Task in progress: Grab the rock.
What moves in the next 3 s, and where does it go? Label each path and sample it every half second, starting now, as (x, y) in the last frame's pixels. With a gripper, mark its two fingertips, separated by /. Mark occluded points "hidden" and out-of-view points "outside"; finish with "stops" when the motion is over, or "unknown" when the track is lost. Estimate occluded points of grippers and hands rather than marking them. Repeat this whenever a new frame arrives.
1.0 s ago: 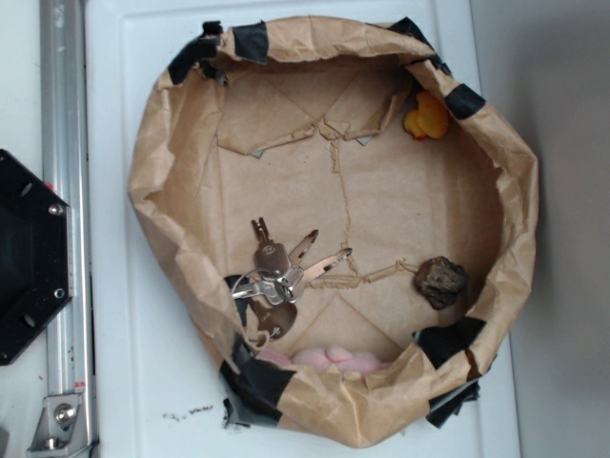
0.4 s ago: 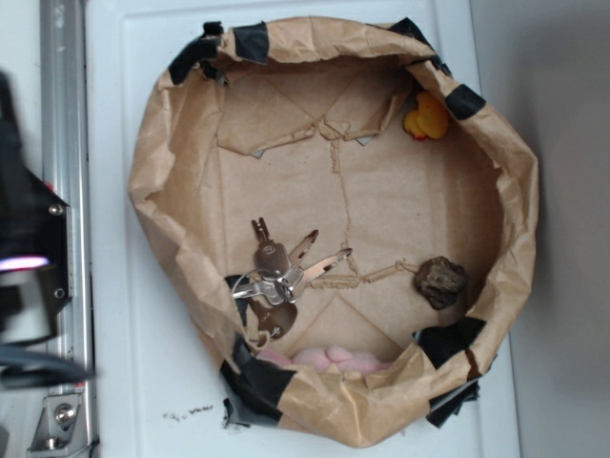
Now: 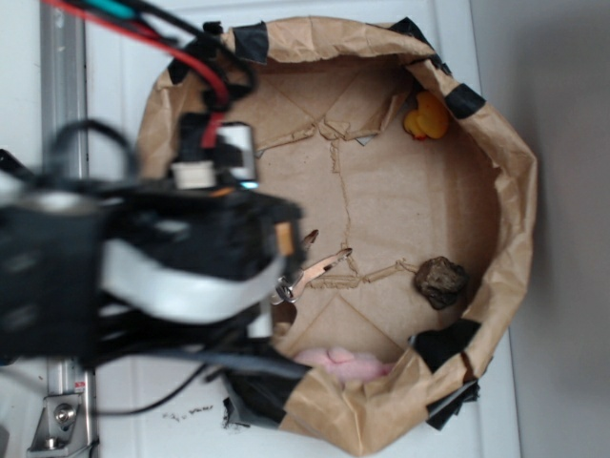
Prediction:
pink plush bunny: (339, 366) (340, 359) (340, 358) (348, 358) (347, 351) (344, 349) (341, 347)
robot's right gripper: (236, 168)/(250, 282) (372, 187)/(376, 285) (391, 191)/(393, 288) (411, 248)/(401, 334) (448, 261)/(438, 334) (444, 257)/(437, 315) (380, 141)/(383, 218)

